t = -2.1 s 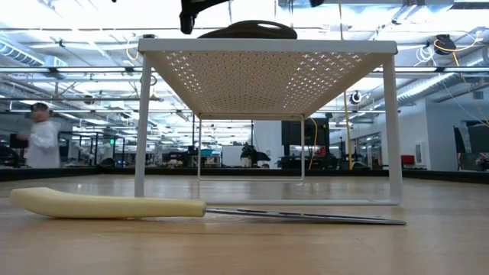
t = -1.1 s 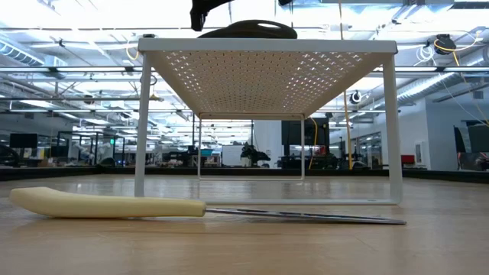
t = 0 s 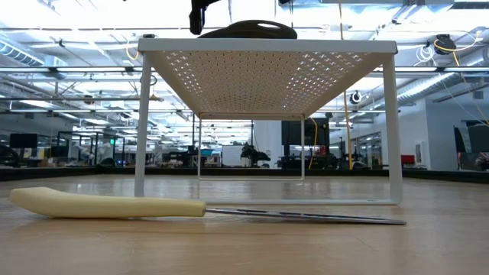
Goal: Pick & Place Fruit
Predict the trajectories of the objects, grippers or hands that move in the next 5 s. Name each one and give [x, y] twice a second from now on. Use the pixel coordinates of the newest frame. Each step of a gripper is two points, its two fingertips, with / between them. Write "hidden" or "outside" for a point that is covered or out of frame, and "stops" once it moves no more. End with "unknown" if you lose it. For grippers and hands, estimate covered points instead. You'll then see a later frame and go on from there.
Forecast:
robot's left gripper: outside outside [237, 15]/[239, 6] [236, 22]/[237, 15] [233, 30]/[234, 27] [237, 34]/[239, 30] [238, 51]/[240, 48] [232, 57]/[236, 53] [234, 60]/[238, 56] [235, 60]/[238, 56] [230, 64]/[235, 60]
robot's right gripper: outside outside [282, 7]/[287, 2] outside outside outside outside stops

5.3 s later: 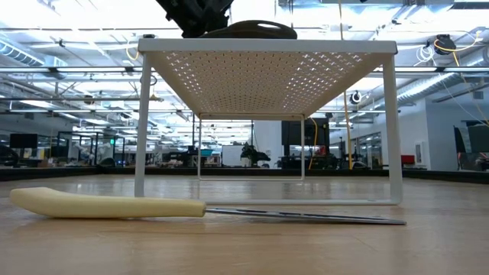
robot's left gripper: [230, 65]/[237, 58] [202, 25]/[206, 17] [197, 15]/[197, 15] [199, 16]/[199, 15] [201, 3]/[201, 2] outside outside [145, 4]/[145, 4] stops

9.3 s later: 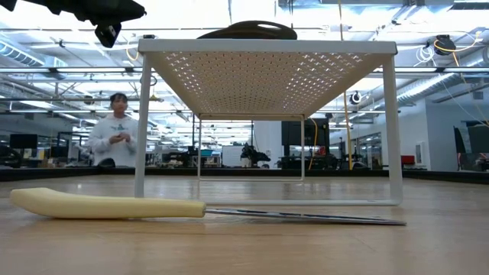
red fruit piece: hidden hidden hidden hidden hidden hidden hidden [333, 2] hidden hidden [264, 26]
robot's right gripper: outside outside outside outside outside outside outside outside/[338, 8] outside outside [264, 15]/[264, 21]

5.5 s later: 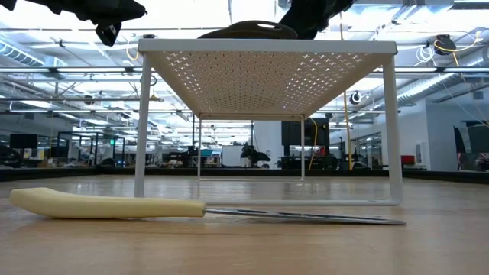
robot's left gripper: [145, 10]/[144, 8] [145, 10]/[144, 8] [145, 10]/[144, 8] [145, 10]/[144, 8] [145, 10]/[144, 8] [145, 10]/[144, 8] [144, 12]/[143, 10] [142, 19]/[141, 17] stops
robot's right gripper: [270, 36]/[270, 40] [270, 42]/[271, 46] [269, 42]/[270, 47] outside outside outside outside outside outside outside outside

